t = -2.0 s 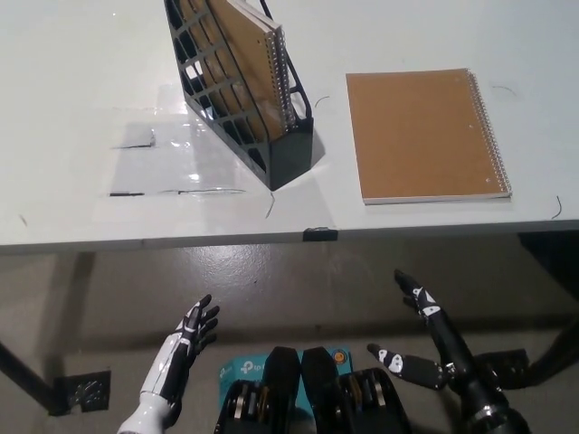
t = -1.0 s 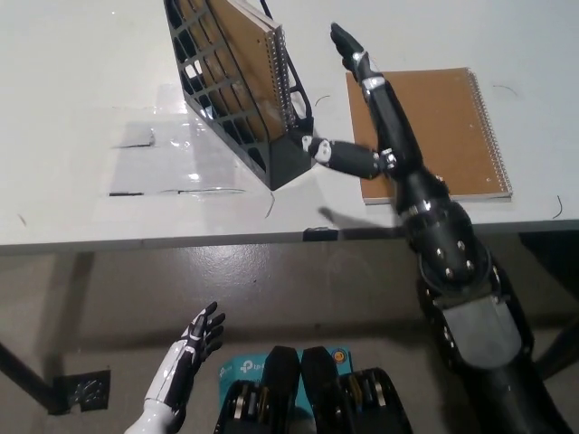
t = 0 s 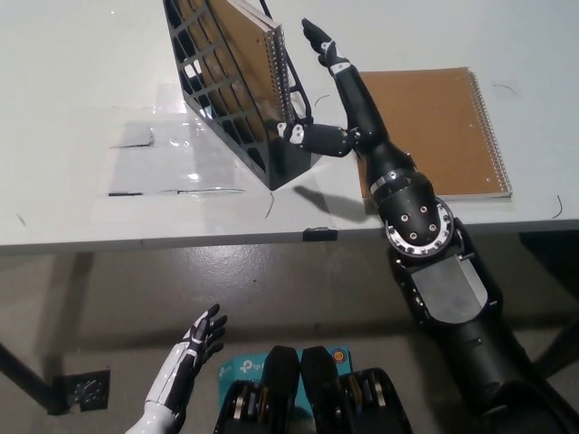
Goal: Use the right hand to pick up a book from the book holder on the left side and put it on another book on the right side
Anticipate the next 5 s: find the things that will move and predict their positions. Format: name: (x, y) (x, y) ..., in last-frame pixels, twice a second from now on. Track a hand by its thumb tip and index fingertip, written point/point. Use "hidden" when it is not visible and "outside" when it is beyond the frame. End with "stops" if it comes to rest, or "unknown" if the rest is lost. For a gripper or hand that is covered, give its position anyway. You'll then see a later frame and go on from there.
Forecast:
brown spiral notebook: (239, 65) (239, 65) (239, 65) (239, 65) (239, 65) (232, 68) (229, 68) (233, 65) (240, 49) (244, 23) (256, 8)
right robot hand: (266, 124)/(304, 20) (254, 113)/(288, 8) (244, 119)/(276, 16) (233, 118)/(266, 15) (227, 118)/(262, 21) (225, 113)/(261, 31) (237, 102)/(269, 39) (250, 84)/(282, 46) (256, 53)/(295, 29) (270, 3)/(299, 0) (336, 0)/(361, 0)

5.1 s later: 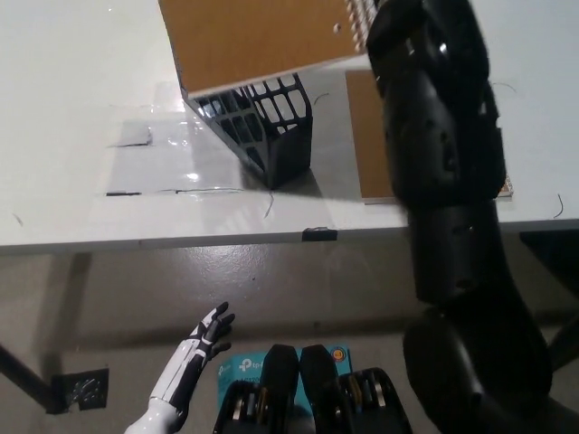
brown spiral notebook: (259, 5) (324, 0) (402, 13) (424, 57) (399, 107) (429, 97) (426, 106) (411, 132) (409, 137) stops
left robot hand: (216, 320)/(227, 303) (217, 322)/(228, 306) (217, 333)/(227, 319) (216, 342)/(226, 328) (217, 344)/(227, 331) (217, 344)/(226, 332) (217, 350)/(226, 339) (219, 351)/(228, 340) (219, 352)/(228, 341) (219, 353)/(228, 343) (214, 340)/(224, 330)
right robot hand: (349, 0)/(373, 0) (413, 0)/(434, 0) (485, 0)/(501, 0) (486, 10)/(496, 15) (444, 32)/(450, 47) (479, 24)/(481, 41) (476, 38)/(490, 44) (465, 73)/(495, 57) (470, 47)/(507, 32) (460, 30)/(514, 3) (444, 118)/(507, 50)

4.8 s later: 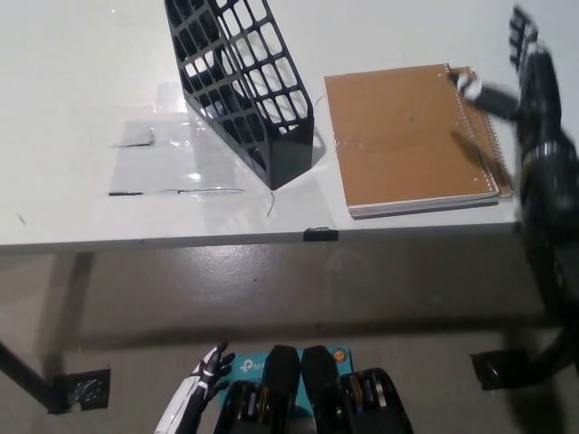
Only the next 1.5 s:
left robot hand: (217, 353)/(226, 343) (210, 321)/(221, 310) (188, 298)/(208, 282) (181, 297)/(205, 279)
right robot hand: (451, 74)/(518, 8) (435, 183)/(491, 114) (399, 254)/(445, 177) (398, 293)/(430, 227)

